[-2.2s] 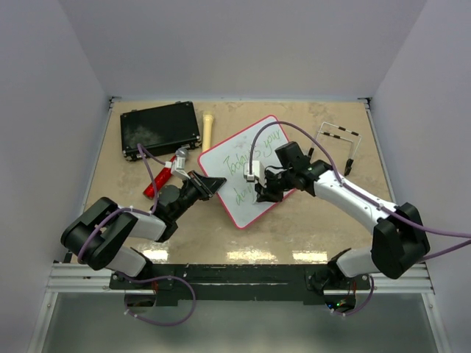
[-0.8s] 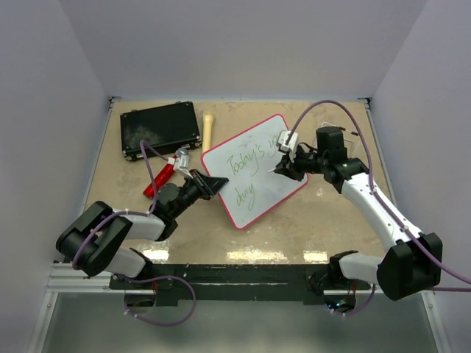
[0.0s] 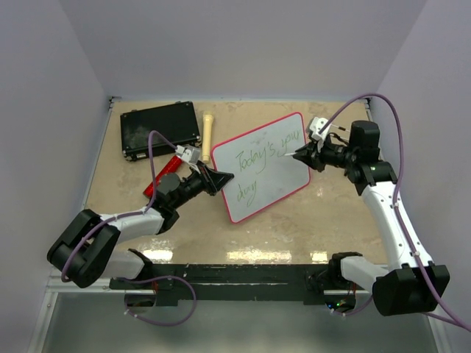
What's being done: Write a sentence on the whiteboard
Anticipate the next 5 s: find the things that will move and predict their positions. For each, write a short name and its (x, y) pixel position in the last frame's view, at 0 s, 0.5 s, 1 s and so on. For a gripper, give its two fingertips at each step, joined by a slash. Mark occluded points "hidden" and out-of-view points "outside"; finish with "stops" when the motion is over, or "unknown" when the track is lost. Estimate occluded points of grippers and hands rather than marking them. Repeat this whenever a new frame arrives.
red-framed whiteboard: (262, 167) (262, 167) (262, 167) (262, 167) (262, 167) (262, 169) (263, 172) (263, 174) stops
white marker pen: (297, 154) (299, 154) (299, 154) (298, 155) (296, 157) (294, 162) (286, 175) (281, 177) (276, 180) stops
robot's right gripper: (295, 154)/(296, 152) (296, 154)/(298, 151) (297, 154)/(298, 152) (295, 156)/(297, 154) (294, 157)/(296, 155) (294, 158)/(295, 156) (282, 178)/(283, 175) (280, 176)/(281, 174) (274, 182)/(274, 179) stops

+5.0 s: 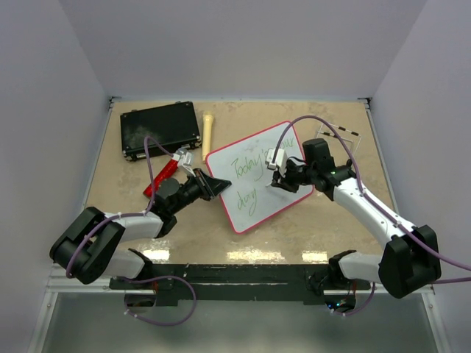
white marker pen: (274, 183) (271, 185) (276, 187) (277, 185) (278, 182) (279, 180) (279, 180) (280, 179) (284, 177) (285, 181) (287, 173)
robot's right gripper: (272, 183)/(273, 181) (268, 185)/(269, 183) (273, 187)/(274, 185) (270, 191)/(270, 189) (280, 179)/(281, 177) (276, 180)/(277, 178) (277, 184)/(278, 181) (277, 184)/(278, 182) (281, 177)/(282, 175) (282, 184)/(283, 181) (285, 172)/(286, 170)

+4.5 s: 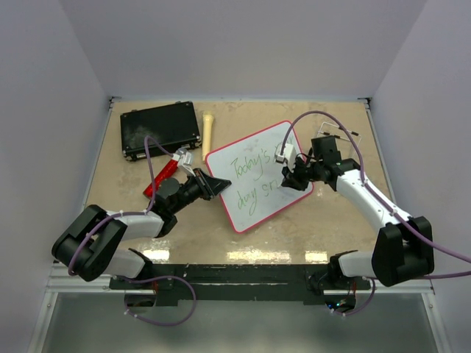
white marker pen: (286, 182) (288, 172) (290, 176) (291, 165) (290, 163) (290, 167) (290, 169) (291, 171) (291, 173) (292, 175) (292, 168)
robot's right gripper: (282, 183)/(283, 181) (285, 172)/(286, 170) (288, 179)/(289, 176) (289, 164)/(291, 162) (288, 164)/(289, 162) (288, 166)/(289, 164) (287, 170)/(288, 168) (288, 169)/(289, 167) (289, 173)/(290, 171) (290, 178)/(290, 176) (290, 169)/(292, 167)

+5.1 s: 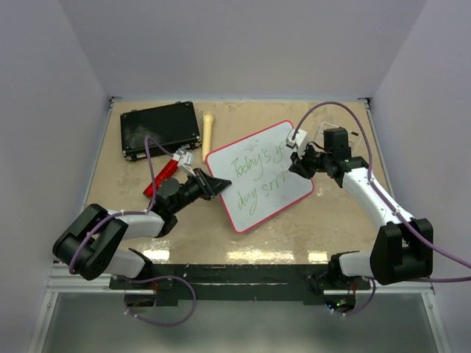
robot's right gripper: (290, 168)/(292, 166) (290, 164)/(291, 162) (291, 169)/(292, 167) (292, 176)/(293, 174) (295, 170)/(296, 168) (294, 171)/(295, 169) (296, 168)/(298, 166) (295, 164)/(297, 162) (293, 167)/(294, 165) (295, 172)/(296, 170) (300, 170)/(302, 168)

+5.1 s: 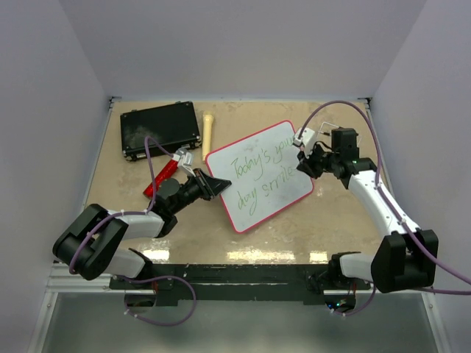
red-framed whiteboard: (261, 176) (261, 176) (261, 176) (261, 176) (261, 176) (261, 176) (261, 176) (261, 175) (262, 172) (266, 167) (272, 162)
white marker pen: (300, 166) (281, 176) (285, 173) (286, 172) (286, 172) (288, 174) (289, 177) (308, 144) (312, 141) stops
robot's left gripper: (229, 182)/(230, 182) (229, 182)/(230, 182) (229, 182)/(230, 182) (229, 182)/(230, 182) (229, 182)/(230, 182) (229, 182)/(230, 182) (229, 182)/(230, 182) (230, 182)/(230, 182) (228, 180)/(229, 181) (230, 171)/(231, 172) (237, 160)/(238, 161)
robot's right gripper: (298, 167)/(299, 165) (279, 176)/(280, 174) (283, 173)/(284, 171) (283, 172)/(285, 170) (285, 172)/(286, 170) (286, 175)/(287, 173) (287, 180)/(288, 178) (303, 142)/(305, 140) (311, 140)/(313, 138) (311, 139)/(313, 136) (309, 144)/(310, 141)

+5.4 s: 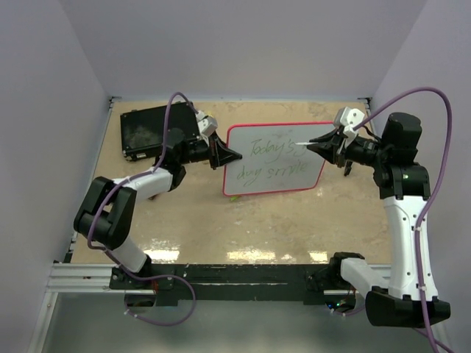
red-framed whiteboard: (277, 158) (284, 154) (296, 140) (308, 130) (320, 120) (327, 125) (331, 126) (333, 123) (332, 124) (327, 122) (323, 119)
white marker pen: (311, 144) (312, 140) (312, 136) (313, 134) (314, 133) stops
robot's left gripper: (241, 155)/(242, 156) (250, 147)/(250, 147) (261, 131)/(261, 132) (276, 124)/(276, 124) (283, 113)/(283, 114) (293, 113)/(293, 113) (298, 113)/(298, 114) (300, 112)/(301, 112) (300, 113)/(300, 113) (291, 112)/(291, 112) (288, 107)/(288, 107)
robot's right gripper: (309, 144)/(310, 141) (310, 140)/(312, 137) (310, 136)/(311, 133) (310, 133)/(312, 131) (311, 133)/(312, 130) stops

